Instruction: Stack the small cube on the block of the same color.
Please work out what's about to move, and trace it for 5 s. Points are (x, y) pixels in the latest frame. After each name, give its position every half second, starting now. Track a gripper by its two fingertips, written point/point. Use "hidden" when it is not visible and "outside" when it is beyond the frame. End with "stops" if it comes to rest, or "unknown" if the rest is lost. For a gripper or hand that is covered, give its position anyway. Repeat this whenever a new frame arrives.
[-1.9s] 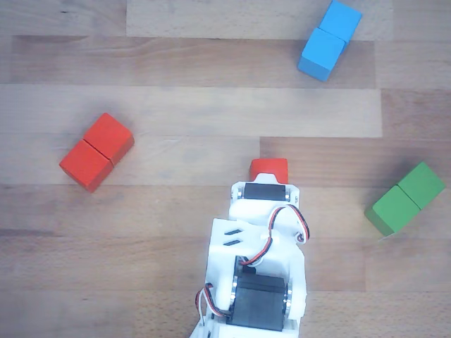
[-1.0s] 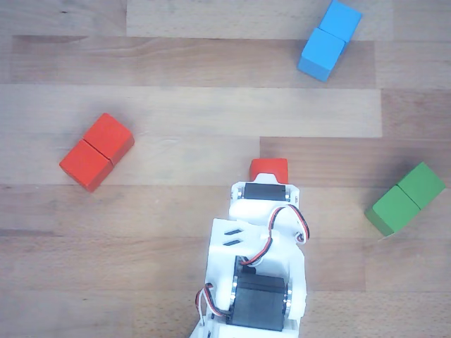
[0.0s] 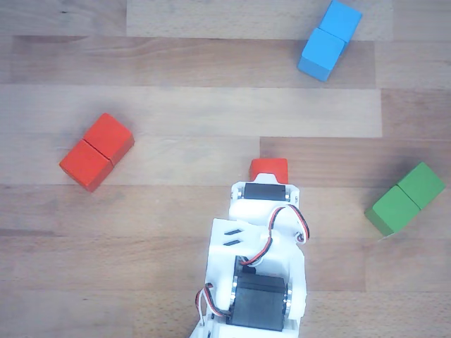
white robot gripper: (266, 180)/(265, 190) (265, 184)/(264, 194) (269, 164)/(268, 174) (276, 129)/(276, 139) (278, 130)/(278, 142) (275, 146)/(278, 173) (272, 146)/(278, 187) (271, 146)/(278, 191) (269, 150)/(275, 197) (267, 152)/(273, 200) (265, 152)/(272, 199)

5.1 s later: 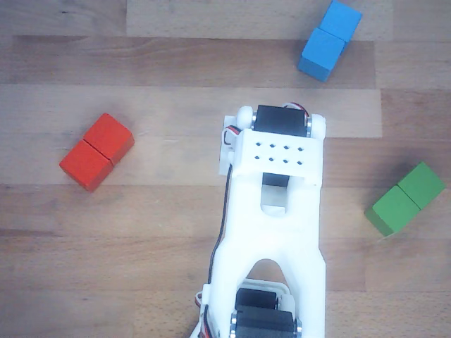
white robot gripper: (265, 151)/(271, 199) (265, 151)/(271, 196) (276, 160)/(280, 196) (278, 163)/(283, 196) (280, 155)/(285, 189) (262, 102)/(271, 136) (165, 37)/(182, 68) (87, 78)/(110, 105) (95, 110)/(118, 136) (100, 127)/(122, 152) (101, 130)/(124, 156)

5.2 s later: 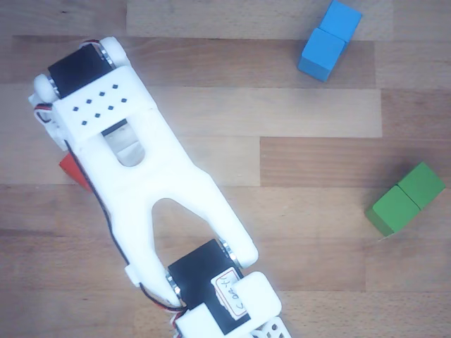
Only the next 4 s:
white robot gripper: (101, 131)/(124, 156) (96, 130)/(121, 158) (91, 128)/(118, 159) (102, 123)/(130, 157) (175, 98)/(197, 138) (251, 82)/(264, 123) (265, 114)/(269, 142) (262, 150)/(261, 167) (255, 171)/(255, 183)

